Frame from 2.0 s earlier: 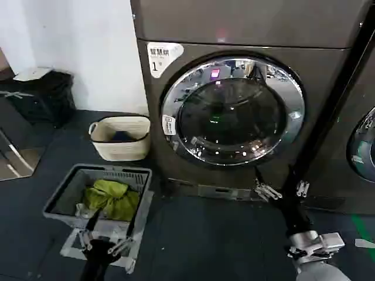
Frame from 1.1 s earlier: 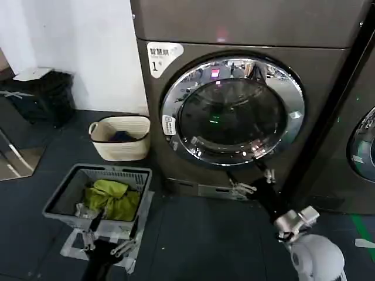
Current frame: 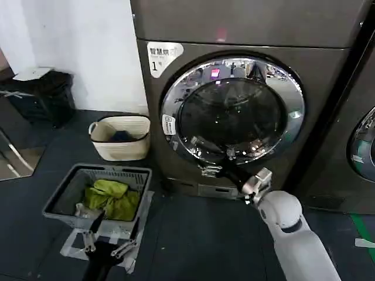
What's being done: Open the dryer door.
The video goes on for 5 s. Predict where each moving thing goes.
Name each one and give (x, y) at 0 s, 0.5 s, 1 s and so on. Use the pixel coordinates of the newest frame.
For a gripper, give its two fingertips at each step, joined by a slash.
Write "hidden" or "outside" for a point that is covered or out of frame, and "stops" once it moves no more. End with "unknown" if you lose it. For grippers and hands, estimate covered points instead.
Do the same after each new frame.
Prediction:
round glass dryer door with chrome rim: (233, 111) (233, 111) (233, 111) (233, 111) (233, 111) (233, 111) (233, 111) (231, 113) (231, 116) (231, 119) (230, 122)
left gripper: (105, 211)/(139, 218) (105, 211)/(139, 218) (105, 211)/(139, 219) (105, 212)/(140, 219) (106, 212)/(140, 220) (106, 212)/(140, 220) (106, 212)/(141, 219) (106, 211)/(141, 219) (106, 211)/(141, 219) (97, 208)/(132, 215) (88, 203)/(123, 211)
right gripper: (193, 160)/(216, 144) (184, 157)/(206, 141) (178, 153)/(199, 138) (172, 151)/(193, 136) (167, 149)/(188, 134) (163, 148)/(185, 133) (159, 148)/(181, 132) (156, 151)/(176, 131) (154, 155)/(175, 134) (155, 160)/(176, 137) (155, 170)/(178, 145)

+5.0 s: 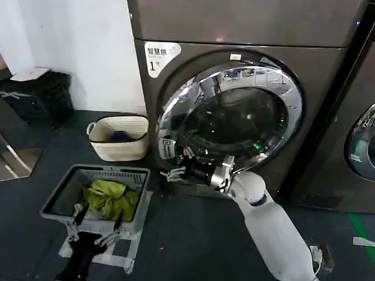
round glass dryer door with chrome rim: (230, 122) (227, 126) (231, 129) (235, 133) (237, 135) (240, 139) (242, 142) (242, 143) (245, 146) (254, 156) (273, 169)
left gripper: (88, 203)/(123, 211) (83, 193)/(118, 198) (91, 176)/(121, 181) (95, 164)/(124, 170) (104, 151)/(129, 161) (119, 140)/(140, 152) (144, 143)/(162, 158) (161, 144)/(178, 159) (178, 147)/(193, 165) (192, 154)/(208, 175) (203, 161)/(223, 183)
right gripper: (155, 170)/(178, 145) (158, 185)/(178, 155) (168, 195)/(181, 162) (176, 203)/(187, 169) (185, 209)/(191, 176) (192, 219)/(196, 184) (205, 220)/(203, 187) (222, 214)/(221, 184) (250, 205)/(255, 177) (286, 193)/(299, 169) (313, 181)/(333, 162)

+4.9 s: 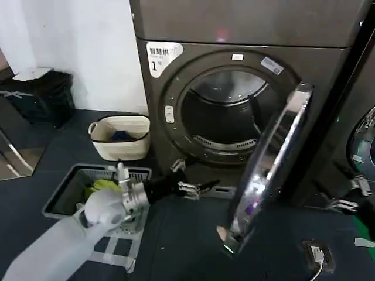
round glass dryer door with chrome rim: (270, 167) (287, 177) (298, 181) (308, 184) (321, 186) (337, 187) (352, 185) (359, 181) (364, 176) (369, 172) (369, 172)
left gripper: (199, 159)/(220, 181) (217, 167)/(236, 190) (237, 170)/(257, 195) (259, 171)/(278, 199) (278, 169)/(297, 199) (298, 170)/(316, 202) (315, 170)/(333, 201) (313, 168)/(330, 196) (306, 164)/(324, 190) (299, 161)/(317, 185) (319, 167)/(337, 195)

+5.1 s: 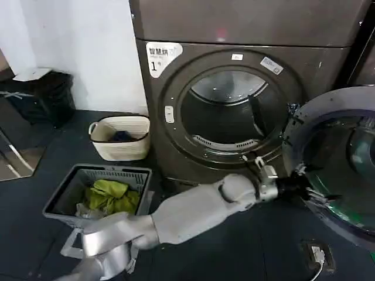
left gripper: (323, 168)/(342, 197) (302, 162)/(317, 194) (280, 156)/(292, 191) (232, 164)/(239, 199) (181, 170)/(187, 202) (136, 174)/(141, 204) (107, 182)/(112, 211) (91, 186)/(96, 215) (83, 188)/(89, 216) (77, 189)/(82, 216) (75, 188)/(79, 216)

